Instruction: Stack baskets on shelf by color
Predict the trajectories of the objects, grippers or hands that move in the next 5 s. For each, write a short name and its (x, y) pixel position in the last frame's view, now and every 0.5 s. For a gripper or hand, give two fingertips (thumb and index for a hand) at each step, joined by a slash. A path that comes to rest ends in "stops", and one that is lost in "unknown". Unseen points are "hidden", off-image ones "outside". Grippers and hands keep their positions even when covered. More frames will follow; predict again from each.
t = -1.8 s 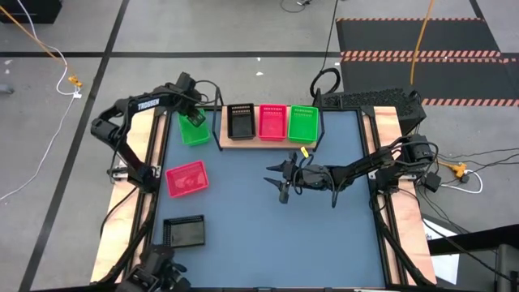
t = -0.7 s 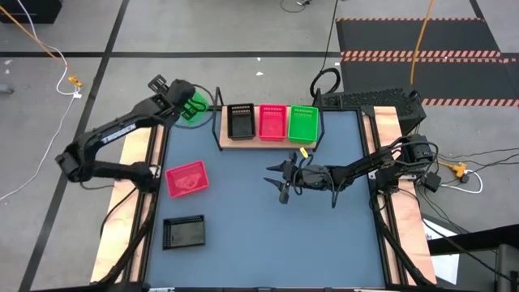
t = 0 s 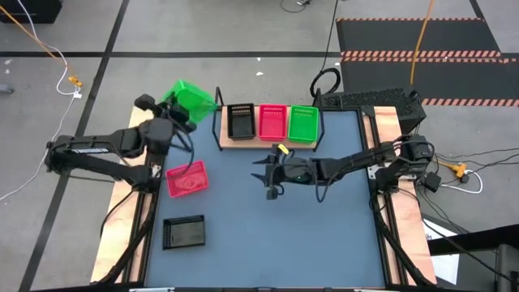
green plastic basket: (190, 102) (217, 135) (242, 147) (253, 144) (256, 150) (280, 131) (298, 117) (303, 118) (304, 122) stops
robot's left gripper: (174, 92)/(175, 92) (198, 124)/(199, 124) (229, 139)/(229, 140) (238, 140)/(238, 140) (243, 137)/(245, 139) (238, 116)/(247, 132) (226, 125)/(237, 144) (225, 128)/(234, 144) (225, 129)/(234, 144) (225, 128)/(233, 144) (226, 144)/(233, 158)
robot's right gripper: (251, 174)/(252, 164) (251, 185)/(250, 176) (259, 175)/(257, 172) (267, 151)/(264, 149) (263, 161)/(263, 161) (270, 157)/(270, 157) (291, 131)/(291, 131) (297, 132)/(297, 132) (299, 138)/(299, 135) (298, 134)/(299, 126) (295, 142)/(297, 134)

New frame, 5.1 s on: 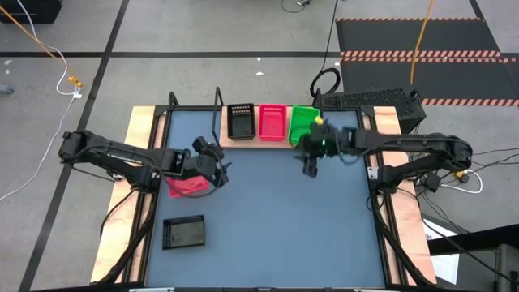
pink plastic basket: (187, 178) (187, 178) (187, 178) (187, 178) (190, 177) (202, 169) (223, 144) (245, 122) (270, 110) (273, 112) (273, 116)
robot's left gripper: (224, 150)/(232, 162) (211, 172)/(219, 184) (201, 185)/(211, 194) (192, 192)/(201, 202) (181, 182)/(192, 191) (180, 181)/(191, 191) (179, 184)/(190, 193) (180, 183)/(191, 192) (181, 180)/(191, 190) stops
robot's right gripper: (293, 154)/(294, 146) (281, 184)/(280, 175) (252, 175)/(251, 166) (220, 177)/(214, 172) (210, 179)/(204, 177) (215, 183)/(215, 183) (220, 192)/(220, 191) (249, 135)/(249, 135) (269, 126)/(269, 126) (270, 128)/(270, 128) (270, 131)/(271, 125)

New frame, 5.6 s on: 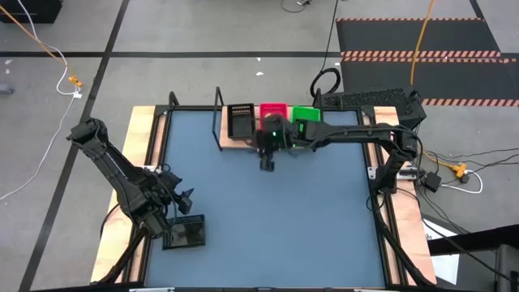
black plastic basket: (184, 232) (184, 232) (182, 233) (179, 234) (179, 234) (179, 234) (178, 234) (180, 228) (192, 235) (202, 243) (204, 246)
robot's right gripper: (250, 151)/(250, 144) (228, 176)/(227, 169) (213, 227)/(207, 223) (206, 227)/(197, 222) (206, 231)/(198, 226) (205, 233)/(197, 228) (211, 232)/(206, 230) (209, 231)/(208, 231) (213, 223)/(213, 223) (235, 214)/(235, 214) (222, 213)/(218, 212)

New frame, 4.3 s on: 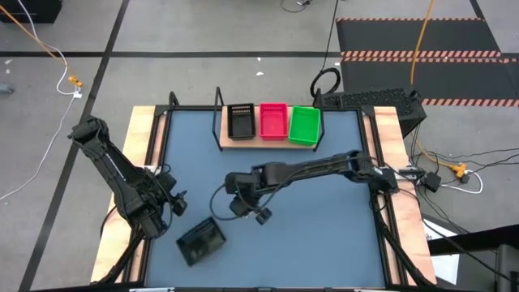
black plastic basket: (201, 241) (204, 246) (203, 246) (201, 249) (199, 251) (198, 251) (196, 252) (196, 249) (201, 227) (220, 187) (220, 134)
robot's right gripper: (239, 211)/(239, 211) (221, 208)/(218, 206) (220, 215)/(215, 215) (222, 221)/(215, 224) (220, 229)/(214, 233) (225, 244)/(219, 245) (216, 241)/(209, 243) (216, 242)/(211, 243) (219, 227)/(219, 227) (236, 197)/(236, 197) (224, 153)/(224, 152)

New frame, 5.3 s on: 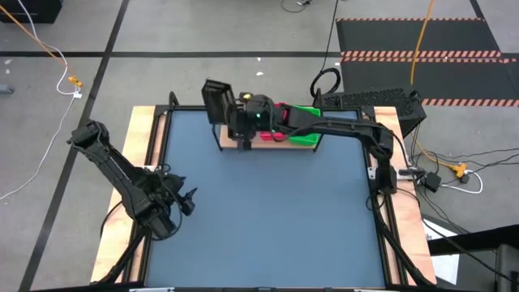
black plastic basket: (220, 102) (234, 108) (243, 111) (241, 116) (242, 121) (242, 122) (242, 122) stops
robot's left gripper: (186, 178)/(196, 188) (192, 177)/(202, 188) (193, 179)/(203, 190) (193, 178)/(203, 190) (193, 177)/(203, 188) (191, 176)/(201, 187) (190, 174)/(201, 185) (188, 169)/(199, 179) stops
robot's right gripper: (225, 124)/(225, 124) (236, 124)/(236, 124) (243, 130)/(243, 129) (245, 133)/(245, 132) (245, 135)/(245, 129) (243, 136)/(242, 128) (227, 138)/(227, 130) (233, 131)/(234, 123) (228, 136)/(228, 128) (233, 136)/(232, 128) (234, 129)/(232, 122)

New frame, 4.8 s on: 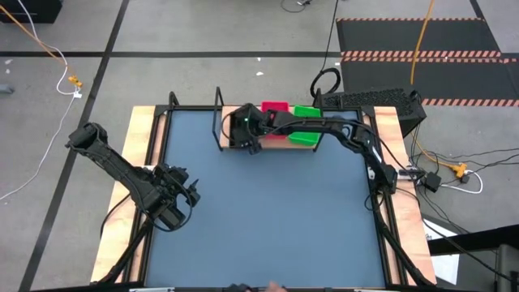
human hand: (252, 290)/(272, 281) (247, 274)/(271, 264) (255, 290)/(274, 281) outside outside outside outside outside outside outside outside
robot's left gripper: (186, 169)/(198, 179) (186, 169)/(197, 179) (186, 169)/(197, 179) (186, 170)/(197, 180) (186, 170)/(197, 180) (186, 170)/(197, 180) (186, 170)/(197, 180) (185, 171)/(197, 180) (206, 175)/(214, 186) (230, 189)/(230, 189) (236, 181)/(236, 181)
robot's right gripper: (237, 136)/(235, 128) (234, 118)/(232, 110) (235, 124)/(234, 119) (241, 136)/(239, 129) (240, 140)/(238, 130) (240, 138)/(240, 134) (238, 136)/(238, 134) (238, 138)/(238, 131) (252, 159)/(252, 150) (302, 168)/(302, 168) (313, 173)/(313, 173)

